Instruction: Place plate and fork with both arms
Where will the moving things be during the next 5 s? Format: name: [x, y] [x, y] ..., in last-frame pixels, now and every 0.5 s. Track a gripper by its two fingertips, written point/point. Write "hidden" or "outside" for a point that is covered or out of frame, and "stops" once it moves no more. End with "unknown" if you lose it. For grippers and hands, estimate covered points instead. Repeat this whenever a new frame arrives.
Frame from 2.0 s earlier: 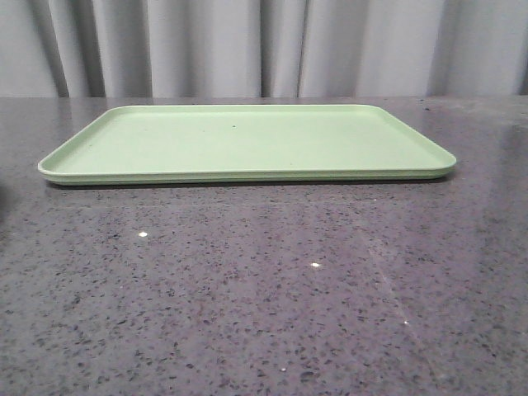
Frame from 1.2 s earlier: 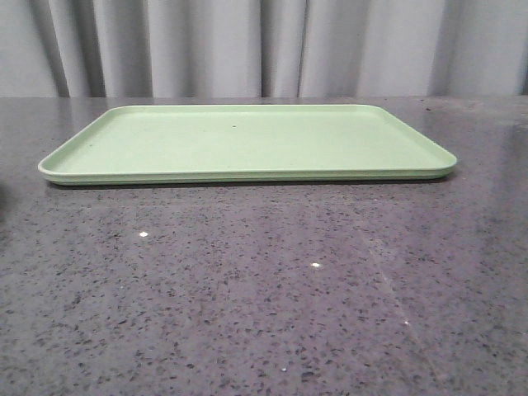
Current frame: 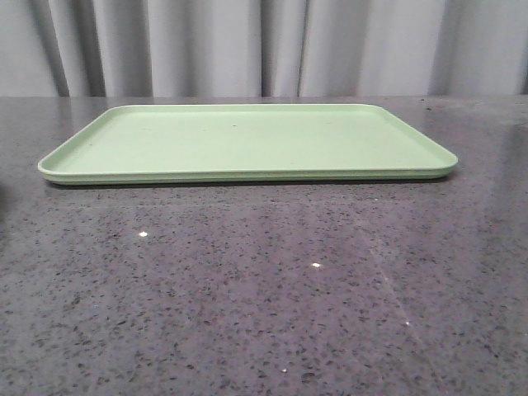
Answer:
robot's left gripper: outside outside outside outside outside outside outside outside outside outside [114, 18]/[115, 16]

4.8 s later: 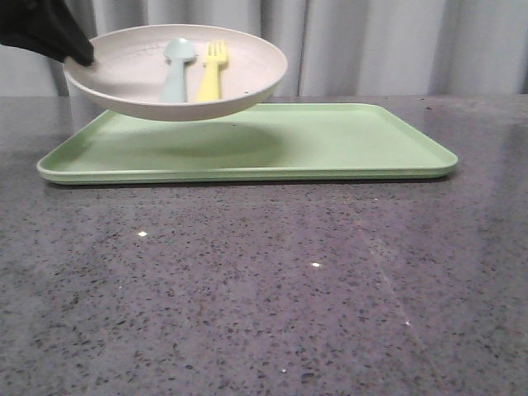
pale pink plate: [175, 73] [210, 103] [238, 128] [239, 130] stops
yellow fork: [212, 73] [240, 102] [263, 126] [265, 127] [266, 129] [266, 129] [266, 129] [266, 129] [266, 129] [266, 129] [275, 125]
light blue spoon: [177, 72] [207, 101] [231, 125] stops
robot's left gripper: outside [140, 52]/[141, 51] [135, 62]/[149, 53] [117, 25]/[136, 14] outside outside outside stops
robot's right gripper: outside outside outside outside outside outside outside outside [251, 77]/[292, 82] [246, 123]/[287, 126] [258, 131]/[277, 132]

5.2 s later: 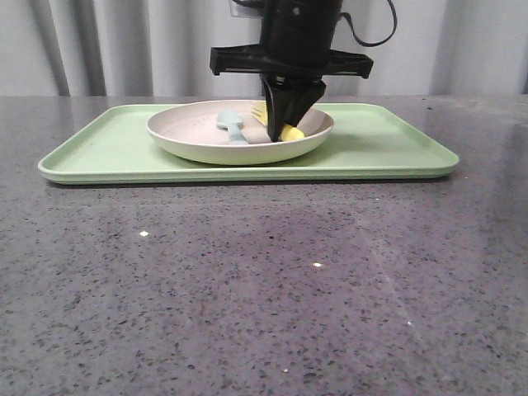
yellow fork: [278, 123] [292, 82] [336, 58] [356, 82] [341, 131] [337, 142] stops
robot's right gripper: [263, 132]/[271, 132] [277, 88]/[284, 88] [321, 63]/[328, 63] [345, 87]/[352, 88] [334, 107]/[348, 107] [334, 99]/[352, 100] [392, 69]/[414, 71] [492, 9]/[518, 15] outside outside outside

